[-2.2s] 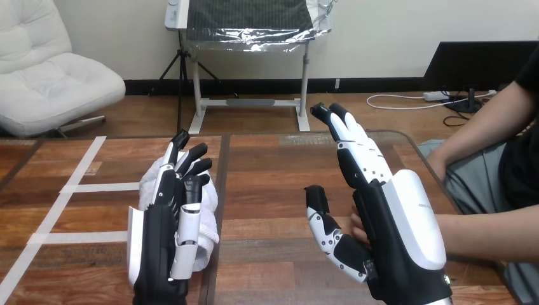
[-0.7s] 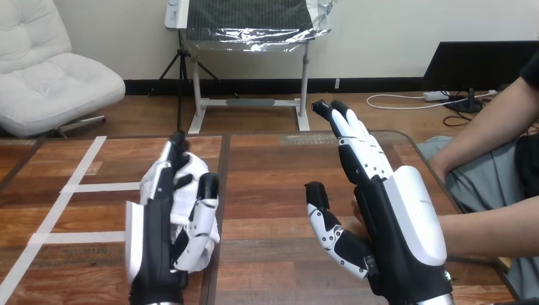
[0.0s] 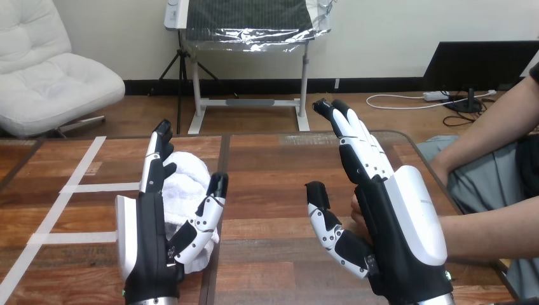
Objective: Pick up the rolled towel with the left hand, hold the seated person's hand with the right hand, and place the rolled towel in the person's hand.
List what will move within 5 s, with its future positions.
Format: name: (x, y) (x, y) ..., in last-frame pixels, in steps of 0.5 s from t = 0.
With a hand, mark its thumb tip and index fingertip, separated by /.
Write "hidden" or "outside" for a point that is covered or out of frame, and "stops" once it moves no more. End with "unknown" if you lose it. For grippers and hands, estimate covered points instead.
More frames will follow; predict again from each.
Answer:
left robot hand: (221, 174)/(166, 121) (222, 175)/(163, 125) (227, 180)/(152, 130) (220, 168)/(145, 118) (212, 156)/(137, 106) (205, 143)/(130, 94) (213, 161)/(145, 117) (218, 174)/(152, 135) (220, 184)/(153, 150) (223, 194)/(155, 165) (222, 198)/(156, 173)
right robot hand: (313, 184)/(315, 104) (312, 184)/(315, 104) (312, 184)/(316, 104) (312, 186)/(316, 106) (312, 188)/(316, 108) (312, 190)/(316, 110) (312, 191)/(315, 112) (310, 194)/(313, 116) (307, 198)/(309, 122) (305, 201)/(305, 127) (305, 202)/(303, 131)

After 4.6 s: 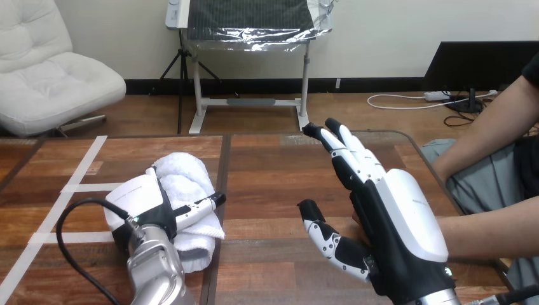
rolled white towel: (183, 211) (183, 212) (183, 213) (184, 215) (187, 216) (193, 217) (201, 216) (212, 214) (226, 214) (237, 205) (245, 192)
left robot hand: (223, 196)/(155, 169) (221, 198)/(157, 174) (219, 199)/(158, 178) (213, 198)/(161, 175) (211, 201)/(169, 174) (214, 205)/(179, 177) (219, 206)/(189, 178) (226, 206)/(195, 180) (232, 204)/(198, 187) (236, 197)/(203, 185) (239, 184)/(209, 177)
right robot hand: (304, 202)/(304, 128) (305, 202)/(303, 132) (307, 201)/(302, 135) (308, 202)/(301, 140) (309, 202)/(300, 145) (309, 202)/(299, 149) (309, 203)/(299, 150) (308, 204)/(298, 151) (307, 205)/(298, 151) (312, 206)/(307, 146) (323, 209)/(324, 140)

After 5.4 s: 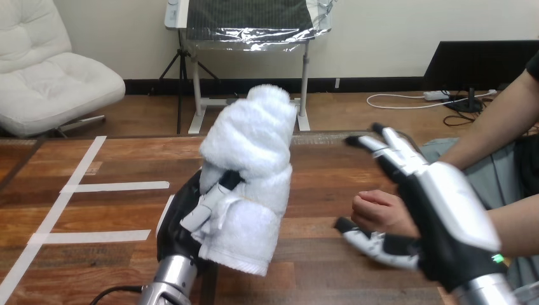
rolled white towel: (248, 179) (254, 173) (259, 171) (266, 175) (267, 175) (267, 175) (267, 175) (264, 175) stops
left robot hand: (237, 174)/(211, 166) (242, 169)/(216, 158) (245, 167)/(219, 156) (253, 170)/(226, 157) (254, 170)/(227, 157) (254, 170)/(227, 157) (254, 170)/(227, 157) (251, 171)/(224, 156) stops
right robot hand: (337, 222)/(345, 140) (371, 225)/(382, 134) (404, 245)/(410, 151) (427, 249)/(426, 160) (447, 256)/(438, 172) (457, 267)/(441, 188) (461, 276)/(441, 202) (456, 283)/(432, 213) (461, 284)/(435, 214) stops

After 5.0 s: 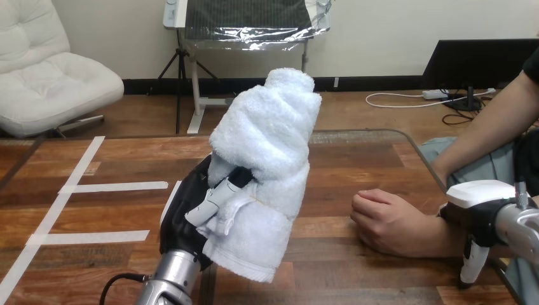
rolled white towel: (261, 174) (258, 174) (257, 176) (261, 185) (271, 200) (283, 206) (294, 195) (306, 185) (313, 177) (313, 177) (314, 184)
left robot hand: (248, 171)/(221, 154) (245, 172)/(218, 155) (247, 173)/(217, 156) (256, 177)/(223, 161) (269, 187)/(236, 173) (283, 190)/(249, 178) (295, 180)/(262, 169) (307, 170)/(274, 159) (315, 161)/(282, 151) (316, 162)/(284, 152) (316, 168)/(285, 157)
right robot hand: (464, 284)/(438, 216) (463, 282)/(439, 216) (458, 280)/(440, 216) (453, 278)/(441, 215) (451, 277)/(442, 215) (450, 274)/(443, 211) (447, 265)/(444, 202) (445, 257)/(444, 193) (442, 246)/(444, 181) (439, 235)/(442, 171) (438, 232)/(441, 168)
person's hand: (359, 193)/(353, 202) (359, 193)/(353, 202) (358, 194)/(353, 203) (358, 195)/(352, 203) (359, 194)/(352, 203) (359, 189)/(351, 197) (360, 176)/(349, 185) (361, 163)/(346, 173) (357, 150)/(339, 145) (348, 147)/(322, 118) (345, 153)/(309, 129)

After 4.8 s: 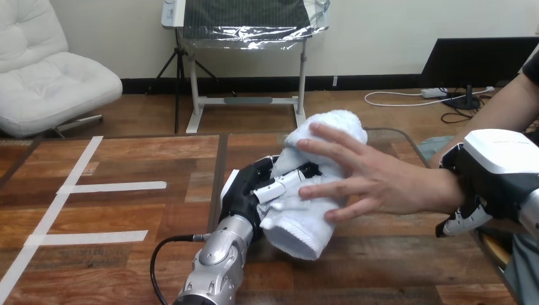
rolled white towel: (313, 183) (314, 185) (315, 187) (315, 188) (315, 189) (316, 189) (317, 190) (328, 186) (345, 174) (354, 160) (358, 149)
left robot hand: (316, 168)/(285, 157) (318, 169)/(286, 158) (318, 171)/(286, 160) (319, 172)/(287, 161) (320, 172)/(288, 161) (320, 172)/(289, 161) (321, 172)/(290, 161) (328, 168)/(300, 158) (334, 160)/(313, 152) (342, 149)/(321, 143) (343, 140)/(323, 132)
right robot hand: (438, 232)/(441, 169) (438, 232)/(440, 168) (437, 230)/(439, 166) (436, 227)/(439, 163) (436, 226)/(439, 162) (437, 226)/(440, 162) (437, 227)/(440, 162) (440, 229)/(435, 158) (442, 230)/(430, 147) (440, 231)/(427, 139) (438, 230)/(425, 133)
person's hand: (345, 152)/(310, 126) (345, 154)/(307, 132) (345, 156)/(309, 137) (345, 157)/(312, 141) (346, 158)/(316, 142) (347, 158)/(321, 143) (348, 158)/(325, 143) (358, 155)/(335, 140) (368, 147)/(345, 131) (373, 138)/(350, 122) (377, 131)/(355, 113)

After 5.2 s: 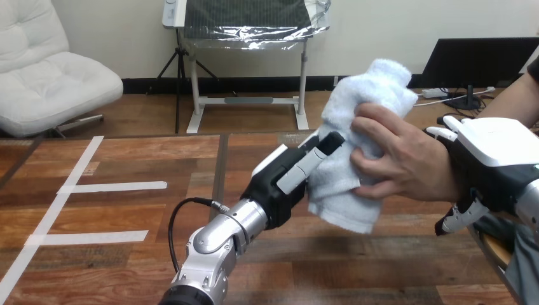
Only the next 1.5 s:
rolled white towel: (359, 146) (355, 133) stops
left robot hand: (341, 136)/(323, 127) (330, 128)/(315, 107) (297, 134)/(293, 107) (271, 138)/(275, 108)
right robot hand: (438, 229)/(424, 131) (427, 222)/(420, 121) (401, 209)/(405, 113) (381, 199)/(393, 107)
person's hand: (377, 128)/(356, 110) (376, 119)/(356, 99) stops

